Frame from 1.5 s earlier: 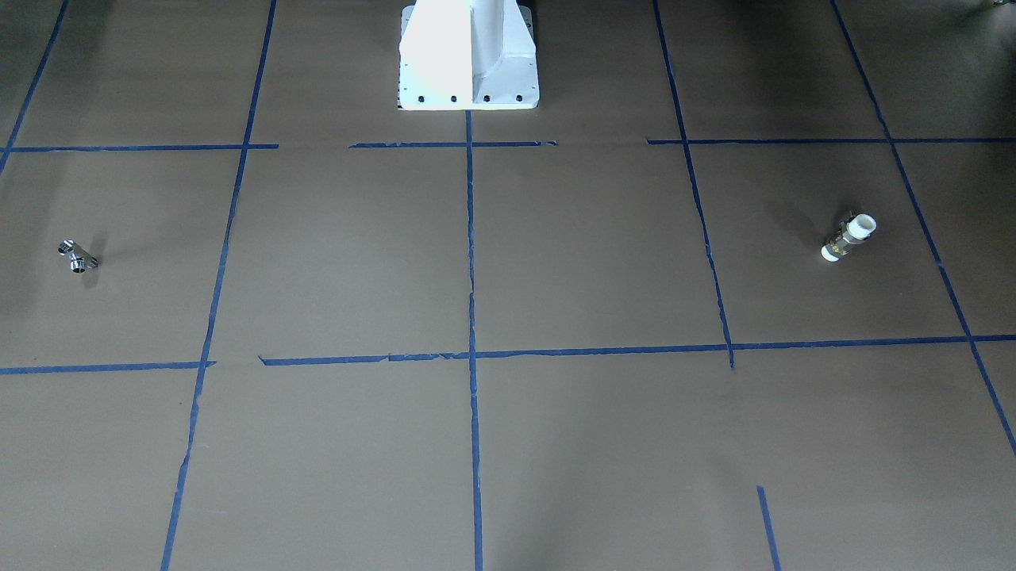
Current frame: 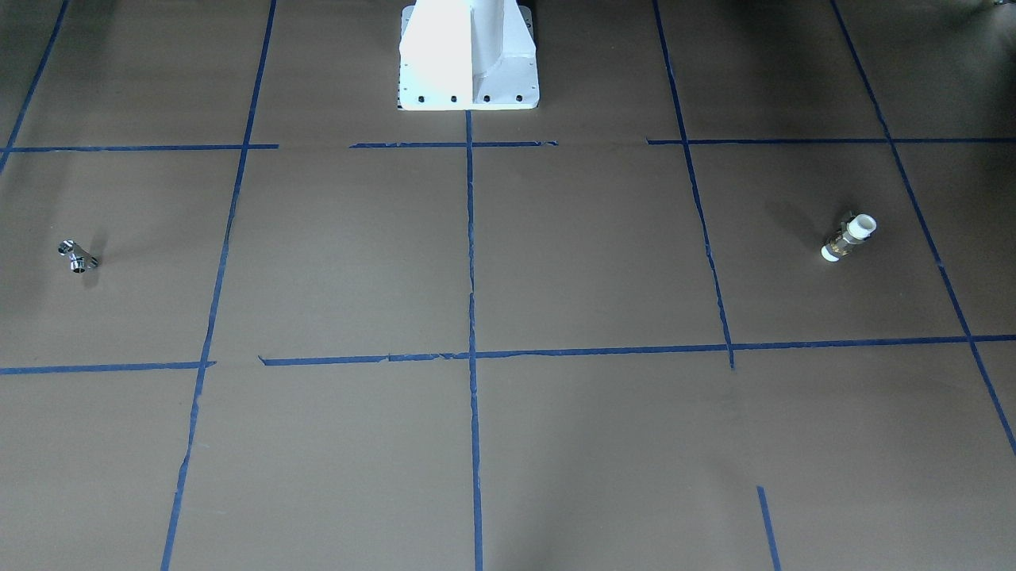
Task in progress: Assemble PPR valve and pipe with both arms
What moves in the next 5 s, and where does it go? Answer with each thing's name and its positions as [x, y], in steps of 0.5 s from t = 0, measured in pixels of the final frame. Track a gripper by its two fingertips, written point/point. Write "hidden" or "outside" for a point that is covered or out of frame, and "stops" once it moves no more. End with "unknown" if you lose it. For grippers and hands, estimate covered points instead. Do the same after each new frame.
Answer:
white and brass PPR pipe fitting: [848, 238] [848, 238] [848, 238] [848, 238] [848, 238] [848, 239] [847, 239] [828, 238] [754, 234] [680, 229] [603, 228]
robot's left gripper: outside [1003, 202]/[944, 196] [931, 197]/[877, 196] [905, 206]/[851, 207] [897, 217]/[844, 218] [889, 228]/[837, 228] [882, 231]/[836, 231] [863, 233]/[843, 232] [851, 229]/[830, 228] [767, 229]/[746, 231] [610, 218]/[590, 221]

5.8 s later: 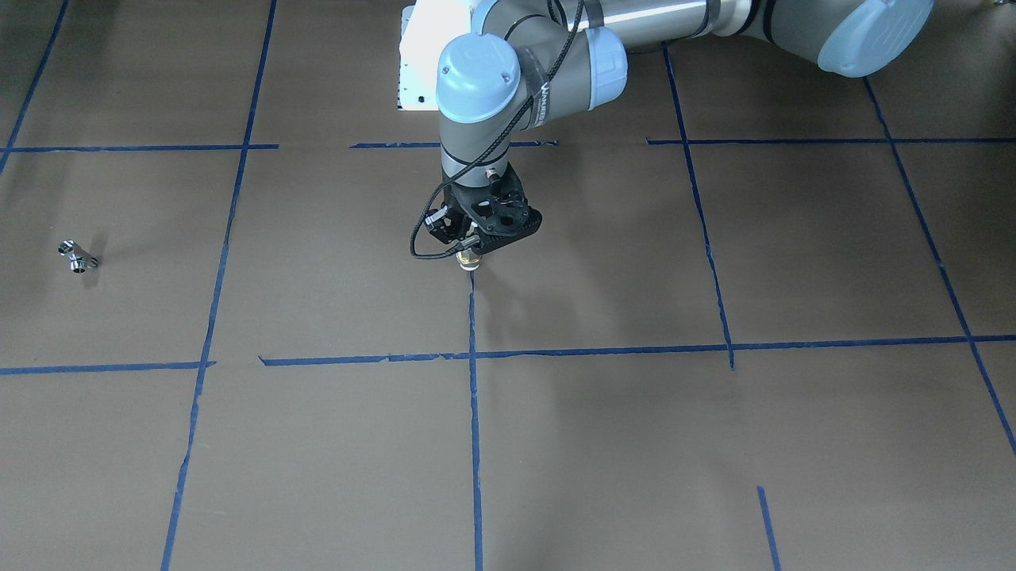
robot's left gripper: [481, 239]/[460, 247] [482, 243]/[462, 251] [480, 239]/[460, 247] [480, 238]/[460, 246] [489, 229]/[447, 244] [561, 213]/[504, 221] [735, 235]/[674, 228] [983, 217]/[917, 207] outside/[1014, 155] outside outside
robot's right gripper: outside outside outside outside outside outside outside outside outside [10, 231]/outside [65, 238]/[1, 251]

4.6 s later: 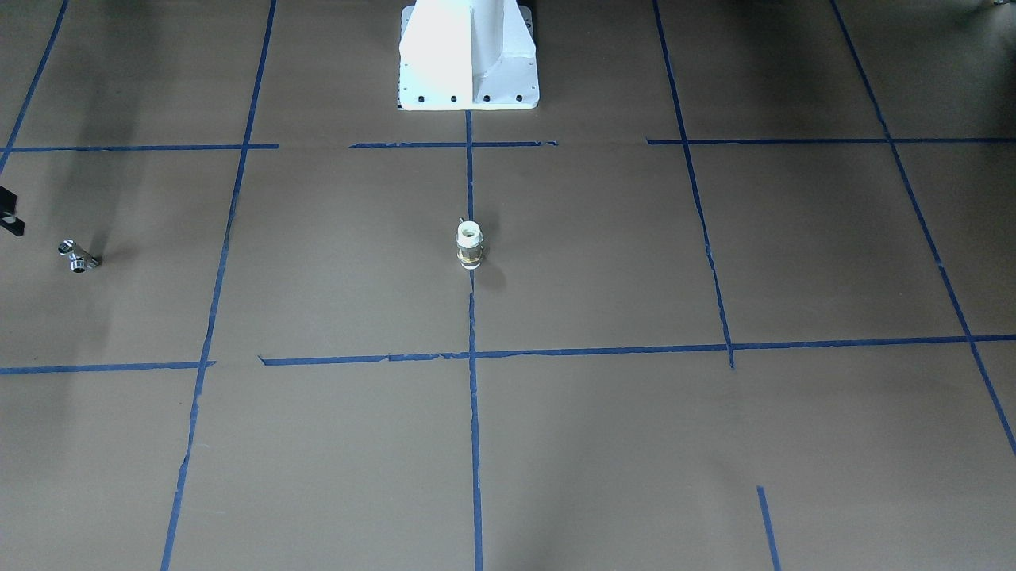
small chrome valve: [78, 255] [78, 255] [78, 255] [84, 255] [95, 255] [106, 255] [196, 265] [329, 235] [443, 210] [468, 221] [468, 222]
robot's right gripper: [21, 233]/outside [70, 238]/[6, 251] [91, 240]/[30, 255] [95, 249]/[52, 260] [88, 254]/[69, 260] [110, 250]/[91, 256] [204, 264]/[183, 272] [364, 232]/[344, 239] [462, 208]/[442, 213] [482, 219]/[462, 222] [480, 221]/[461, 223]

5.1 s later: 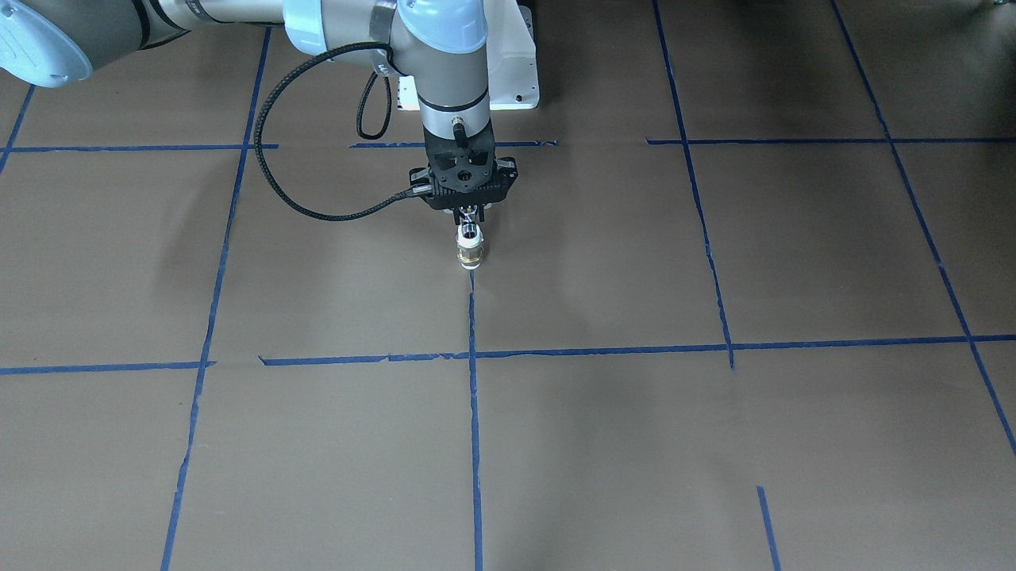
robot's right gripper: [480, 220]/[461, 223] [481, 217]/[462, 220] [479, 217]/[460, 219] [477, 219]/[458, 221] [477, 221]/[457, 224] [476, 222]/[457, 225] [488, 219]/[443, 224] [496, 215]/[436, 223] [447, 246]/[381, 257] [254, 306]/[181, 329] [7, 288]/outside

